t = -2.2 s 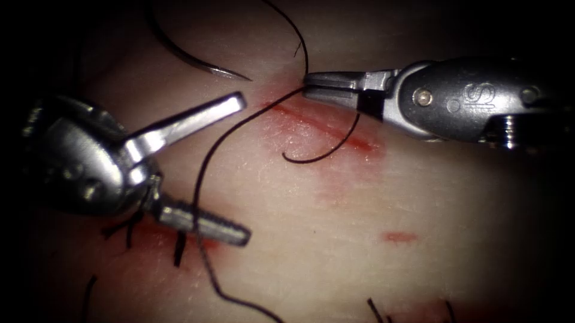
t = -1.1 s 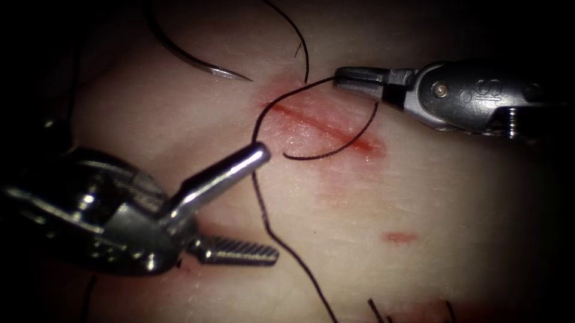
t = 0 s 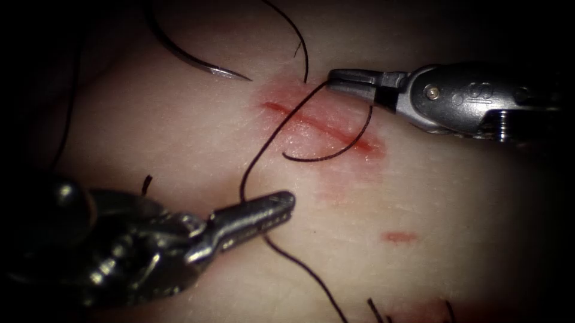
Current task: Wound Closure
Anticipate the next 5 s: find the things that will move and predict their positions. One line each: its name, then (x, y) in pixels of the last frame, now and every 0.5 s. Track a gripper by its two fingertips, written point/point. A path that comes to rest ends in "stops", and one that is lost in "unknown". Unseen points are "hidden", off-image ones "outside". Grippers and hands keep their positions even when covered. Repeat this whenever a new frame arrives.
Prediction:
black suture thread: (263, 148) (234, 148) (225, 139) (216, 130) (236, 137) (257, 144) (267, 150) (260, 155) (268, 150) (276, 151) (281, 156)
left gripper: (292, 197)/(290, 212) (197, 130)/(198, 144) (177, 132)/(177, 145) (158, 134)/(157, 147) (200, 134)/(199, 148) (242, 135)/(240, 149) (262, 121)/(261, 134) (250, 83)/(250, 97) (254, 37)/(254, 52) (266, 32)/(266, 45) (264, 47)/(263, 60)
right gripper: (330, 74)/(327, 84) (330, 86)/(328, 98) (349, 70)/(346, 81) (367, 53)/(365, 64) (316, 53)/(314, 65) (265, 53)/(262, 66) (236, 55)/(230, 80) (239, 59)/(226, 113) (223, 88)/(217, 156) (211, 111)/(215, 176) (204, 138)/(210, 166)

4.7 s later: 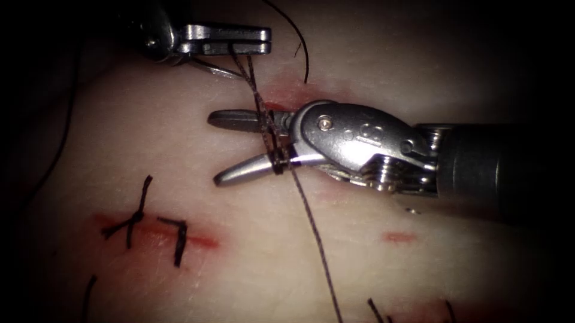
black suture thread: (279, 153) (285, 154) (280, 155) (281, 155) (291, 153) (252, 154) (259, 156) (272, 158) (285, 160) (299, 155) (310, 151)
left gripper: (270, 34)/(270, 48) (256, 56)/(255, 70) (238, 72)/(238, 84) (232, 85)/(231, 96) (230, 99)/(230, 110) (213, 112)/(212, 126) (227, 112)/(227, 125) (253, 120)/(253, 133) (278, 140)/(277, 153) (297, 123)/(296, 136) (305, 94)/(305, 106)
right gripper: (208, 118)/(215, 181) (206, 131)/(209, 152) (208, 112)/(213, 144) (215, 100)/(223, 146) (226, 92)/(234, 142) (226, 92)/(235, 139) (222, 87)/(231, 143) (219, 77)/(226, 143) (246, 64)/(244, 123) (288, 47)/(270, 97) (308, 29)/(281, 74)

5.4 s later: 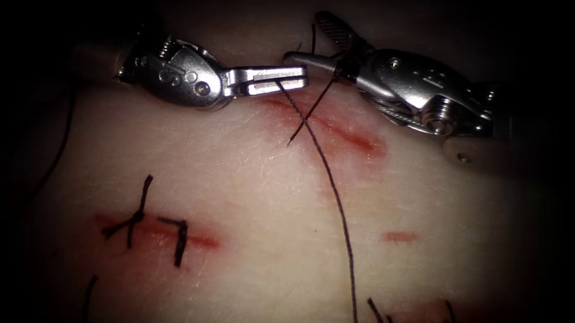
black suture thread: (317, 147) (311, 155) (301, 159) (282, 153) (275, 127) (298, 128) (322, 130) (327, 130) (327, 130) (331, 131) (331, 133)
left gripper: (305, 71)/(306, 83) (300, 85)/(300, 97) (291, 90)/(290, 103) (262, 59)/(262, 70) outside outside outside outside outside outside outside
right gripper: (317, 15)/(284, 57) (311, 34)/(300, 50) (281, 47)/(275, 56) (283, 58)/(275, 67) (285, 89)/(277, 99) (281, 105)/(273, 114) (278, 119)/(269, 127) (280, 135)/(270, 143) (275, 138)/(266, 146) (270, 141)/(261, 149) (268, 150)/(253, 165)

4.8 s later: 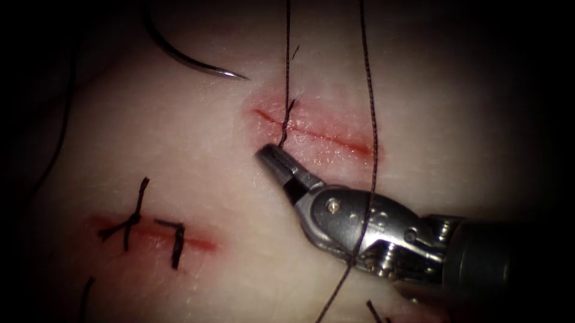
black suture thread: (331, 132) (333, 134) (341, 127) (353, 115) (296, 159) (291, 178) (314, 165) (319, 156) (324, 149) (332, 145) (339, 144)
left gripper: outside outside outside outside (189, 104)/(185, 121) (209, 146)/(204, 161) (260, 130)/(256, 144) (264, 106)/(261, 119) (266, 86)/(263, 98) (277, 72)/(275, 85) (282, 66)/(281, 79)
right gripper: (267, 145)/(258, 153) (271, 159)/(244, 187) (278, 155)/(240, 199) (287, 139)/(242, 195) (293, 84)/(255, 146) (274, 66)/(260, 96) (260, 76)/(258, 91) (260, 113)/(262, 123) (274, 120)/(278, 131) (259, 138)/(264, 149) (253, 156)/(274, 182)

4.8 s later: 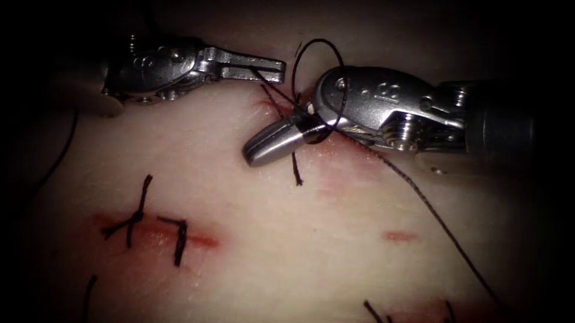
black suture thread: (337, 144) (342, 145) (336, 150) (325, 163) (307, 182) (288, 193) (274, 178) (278, 179) (292, 187) (309, 196) (325, 180)
left gripper: (285, 66)/(283, 79) (279, 66)/(277, 79) (274, 81)/(272, 94) (265, 105)/(263, 118) (261, 162)/(258, 176) (270, 218)/(267, 232) outside outside outside (257, 286)/(252, 309) (263, 114)/(260, 134)
right gripper: (244, 152)/(251, 162) (265, 161)/(309, 213) (264, 156)/(308, 205) (268, 160)/(296, 192) (275, 153)/(282, 162) (281, 122)/(288, 131) (294, 82)/(301, 92) (288, 80)/(294, 90) (288, 61)/(295, 92) (291, 38)/(298, 95) (280, 76)/(282, 99)

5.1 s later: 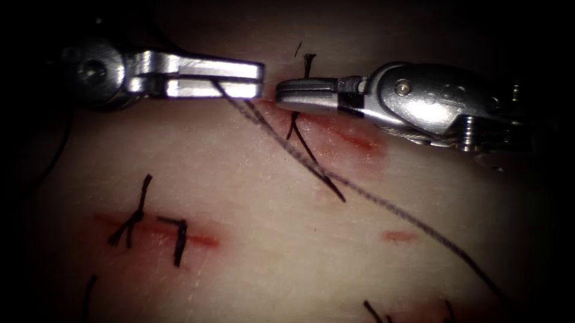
black suture thread: (328, 176) (346, 153) (336, 153) (328, 160) (328, 165) (328, 170) (338, 173) (346, 174) (346, 161) (335, 125) (333, 118)
left gripper: (264, 71)/(262, 90) (280, 30)/(279, 46) (253, 56)/(252, 69) (243, 86)/(242, 100) (260, 114)/(259, 127) (278, 141)/(277, 154) (294, 141)/(293, 154) (305, 140)/(305, 153) (290, 116)/(290, 129) outside outside
right gripper: (278, 87)/(278, 100) (240, 120)/(241, 133) (242, 130)/(243, 144) (258, 94)/(257, 107) (267, 71)/(262, 88) (276, 48)/(267, 69) (300, 50)/(273, 71) (314, 50)/(280, 69) (287, 50)/(281, 58) (293, 72)/(286, 82) (297, 96)/(290, 106)

